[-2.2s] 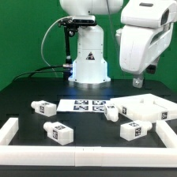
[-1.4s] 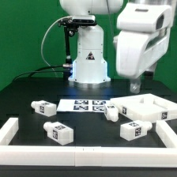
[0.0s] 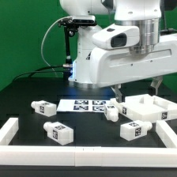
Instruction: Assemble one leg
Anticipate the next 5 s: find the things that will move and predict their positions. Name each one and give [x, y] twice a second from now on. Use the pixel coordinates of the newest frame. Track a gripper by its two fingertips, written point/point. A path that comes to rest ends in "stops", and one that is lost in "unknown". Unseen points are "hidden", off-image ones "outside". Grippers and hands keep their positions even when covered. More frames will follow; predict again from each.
white table leg with tags: [135, 130] [135, 130] [135, 130] [135, 130] [135, 130] [125, 122] [109, 106] [102, 103] [88, 102] [82, 107] [77, 113]
gripper: [124, 102]/[149, 96] [125, 102]/[155, 102] [121, 106]/[148, 110] [118, 121]/[144, 126] [119, 129]/[145, 135] [120, 126]/[132, 127] [103, 108]/[115, 108] [95, 105]/[106, 104] [84, 102]/[95, 101] [70, 113]/[80, 113] [68, 115]/[83, 114]

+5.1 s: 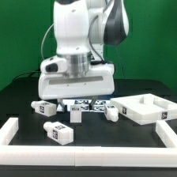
white square tabletop: [147, 108] [147, 108] [147, 108] [147, 108] [147, 108] [148, 109] [148, 103] [144, 84] [141, 81] [138, 84] [134, 94]
gripper: [67, 112]/[87, 110] [87, 99]/[110, 96] [110, 100]/[130, 97] [119, 102]/[139, 99] [126, 114]/[144, 110] [127, 115]/[144, 112] [135, 114]/[136, 113] [119, 86]/[121, 86] [115, 85]/[117, 85] [103, 88]/[105, 88] [97, 97]/[99, 97]

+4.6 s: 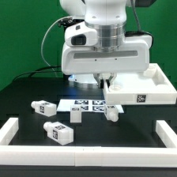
white square tabletop: [137, 85] [134, 96] [132, 109] [132, 119] [132, 124] [132, 134] [133, 137] stops
gripper: [103, 88]/[105, 88] [95, 102]/[98, 103] [95, 106]/[98, 106] [93, 122]/[96, 122] [92, 128]/[95, 127] [92, 138]/[95, 138] [93, 141]/[95, 142] [85, 137]/[105, 137] [89, 118]/[117, 118] [78, 103]/[104, 102] [73, 101]/[99, 100]

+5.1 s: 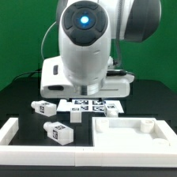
white table leg with tags: [76, 114] [76, 114] [76, 114] [76, 114] [83, 104] [87, 95] [111, 85] [122, 86] [134, 87] [147, 92] [161, 99]
gripper: [73, 101]/[99, 100] [68, 105]/[93, 104] [61, 111]/[85, 111] [64, 113]/[87, 113] [71, 113]/[81, 113] [81, 93]/[92, 93] [100, 84]/[112, 83] [109, 76]/[122, 75] [132, 76]/[146, 76] [147, 84]/[161, 83] [156, 91]/[171, 90]

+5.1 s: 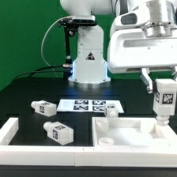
white table leg with tags: [164, 101] [165, 114] [164, 121] [163, 126] [163, 126] [163, 126] [163, 126] [163, 126] [162, 126] stops
gripper: [156, 92]/[171, 92] [157, 108]/[171, 107] [156, 114]/[170, 113] [156, 118]/[169, 118] [148, 119]/[175, 118] [151, 120]/outside [150, 119]/[175, 118] [156, 119]/[170, 119] [157, 118]/[168, 122] [151, 117]/[171, 121] [146, 118]/outside

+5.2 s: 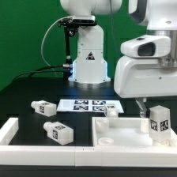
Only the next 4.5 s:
gripper: [149, 118]/outside [154, 118]/[173, 117] [157, 117]/[172, 119] [158, 116]/[168, 120] [149, 114]/[175, 120] [147, 116]/outside [151, 120]/outside [157, 119]/[171, 119] [157, 119]/[171, 121] [157, 118]/[164, 122]

